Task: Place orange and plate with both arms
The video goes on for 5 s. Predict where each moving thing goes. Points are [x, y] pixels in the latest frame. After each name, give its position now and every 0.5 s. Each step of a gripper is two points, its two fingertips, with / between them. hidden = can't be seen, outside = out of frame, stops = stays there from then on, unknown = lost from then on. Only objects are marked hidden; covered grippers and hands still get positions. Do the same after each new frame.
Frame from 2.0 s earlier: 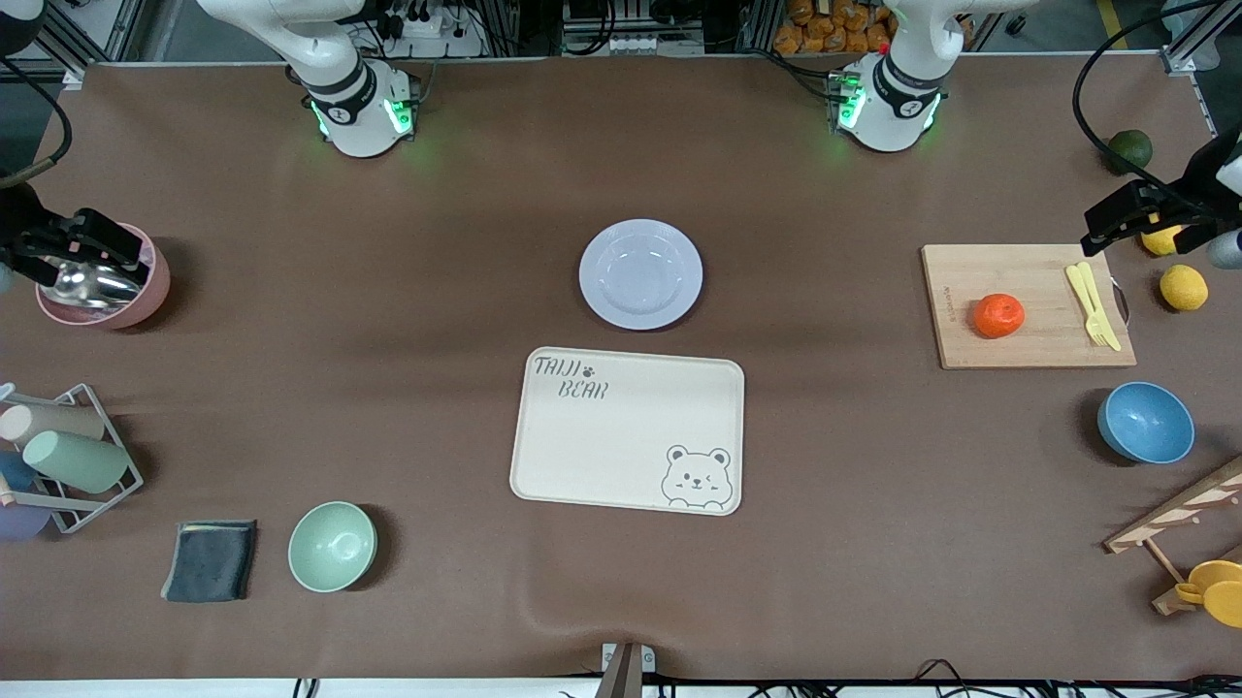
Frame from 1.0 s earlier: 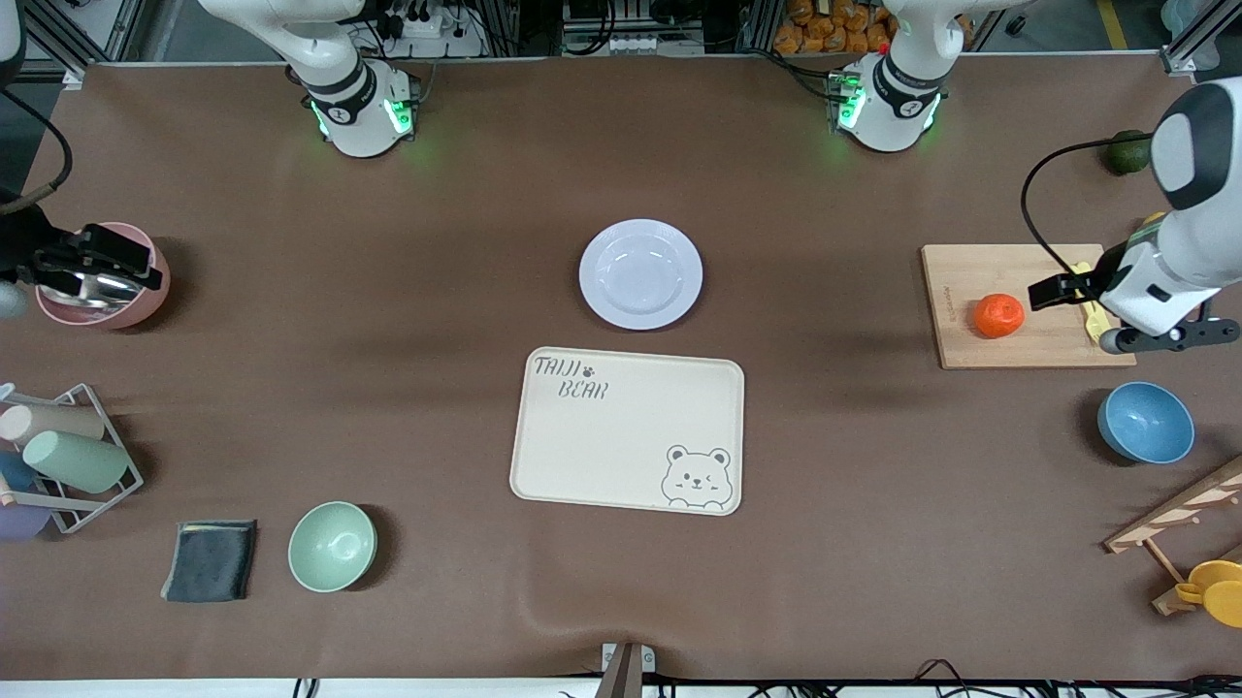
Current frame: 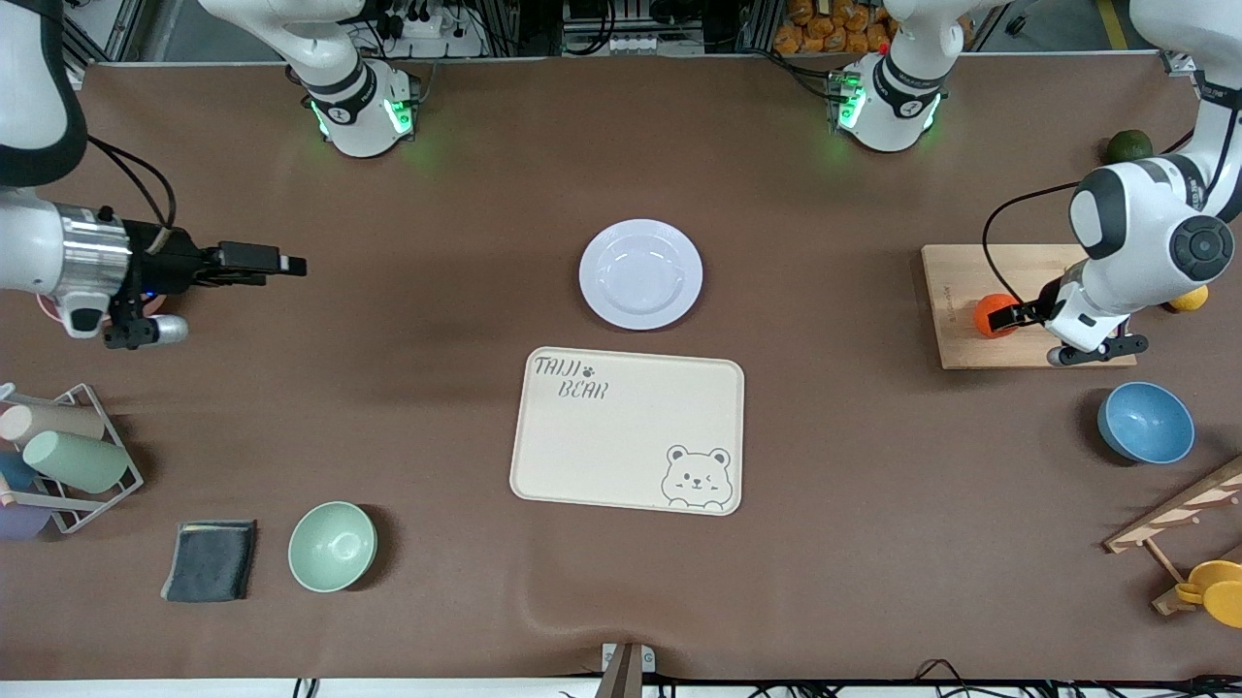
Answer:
orange fruit: [997, 316] [998, 317] [998, 321] [999, 326] [945, 334] [815, 321] hidden hidden hidden hidden [640, 279]
robot's left gripper: [994, 327]/[1045, 317] [984, 323]/[1032, 314] [975, 320]/[1022, 311] [979, 323]/[1015, 317] [938, 340]/[977, 334] [808, 331]/[847, 319] [686, 304]/[722, 289] [629, 285]/[662, 268] [622, 285]/[656, 268] [627, 316]/[669, 290] [765, 370]/[815, 336]
robot's right gripper: [268, 277]/[306, 268] [349, 270]/[372, 267] [401, 271]/[420, 270] [415, 277]/[429, 273] [431, 286]/[439, 276] [442, 292]/[450, 282] [497, 296]/[511, 284] [499, 303]/[512, 290] [500, 304]/[512, 291] [516, 303]/[528, 290] [537, 304]/[547, 292]

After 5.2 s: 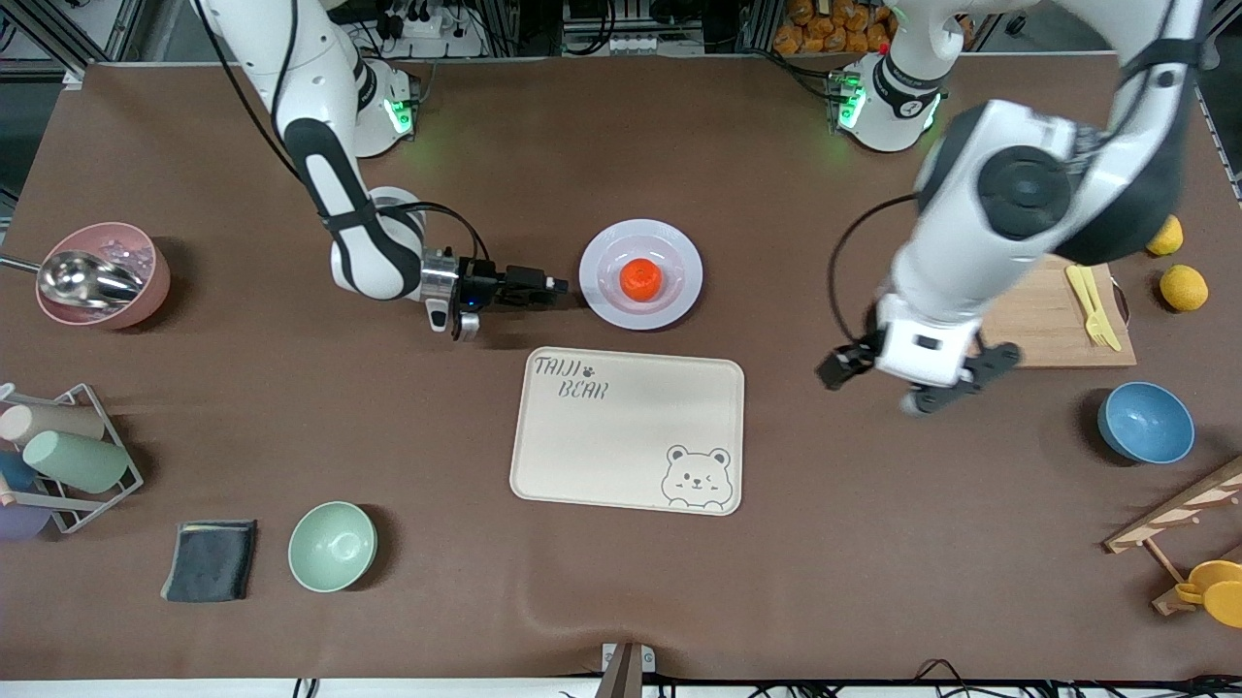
orange fruit: [640, 279] [640, 279] [640, 279] [640, 279] [640, 279] [640, 279] [646, 284] [658, 293] [657, 312] [637, 390] [637, 429]
pale lavender plate: [640, 273] [640, 273] [640, 273] [640, 273] [641, 273] [642, 273] [645, 276] [651, 282] [647, 296] [631, 369] [633, 407]
robot's left gripper: [840, 382]/[898, 352] [982, 358]/[1053, 336] [1037, 312]/[1109, 295] [1071, 276]/[1150, 266] [1063, 265]/[1144, 257] stops
robot's right gripper: [558, 298]/[568, 287] [572, 296]/[582, 286] [575, 298]/[585, 289] [581, 294]/[591, 286] [583, 293]/[591, 286] [592, 292]/[599, 286] [598, 291]/[599, 291] [602, 296]/[603, 296] [601, 305]/[602, 304] [573, 372]/[573, 372] [577, 411]/[577, 411]

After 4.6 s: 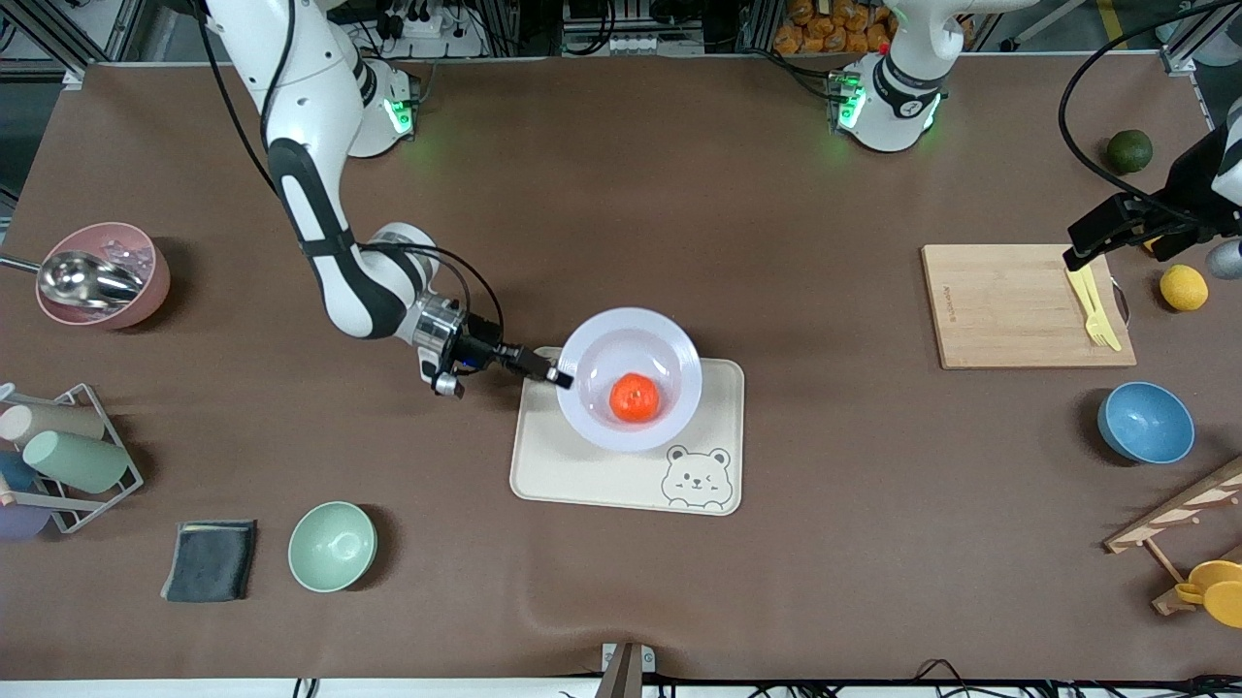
orange fruit: [635, 399] [637, 429] stops
pale lavender plate: [629, 378] [633, 408] stops
robot's right gripper: [572, 381]/[573, 381] [577, 412]/[577, 412] [575, 415]/[576, 415] [582, 417]/[583, 417] [577, 421]/[581, 419] [563, 423]/[570, 421] [550, 423]/[556, 421] [529, 420]/[536, 419] [442, 415]/[448, 414] [359, 412]/[370, 411] [271, 407]/[302, 401]

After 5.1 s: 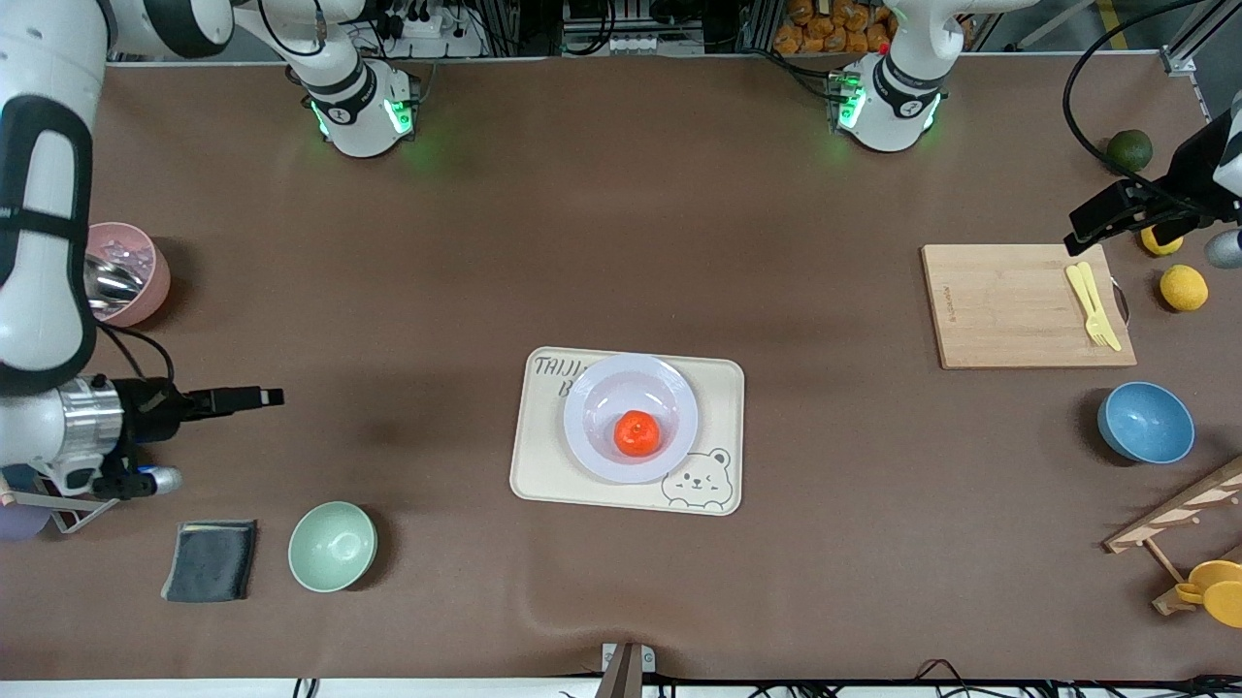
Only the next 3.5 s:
robot's right gripper: [241, 402]/[281, 396] [164, 354]/[226, 345] [161, 320]/[225, 312] [88, 279]/[157, 274] [67, 278]/[138, 274] [58, 281]/[131, 276] [45, 287]/[124, 282] [37, 298]/[118, 293]

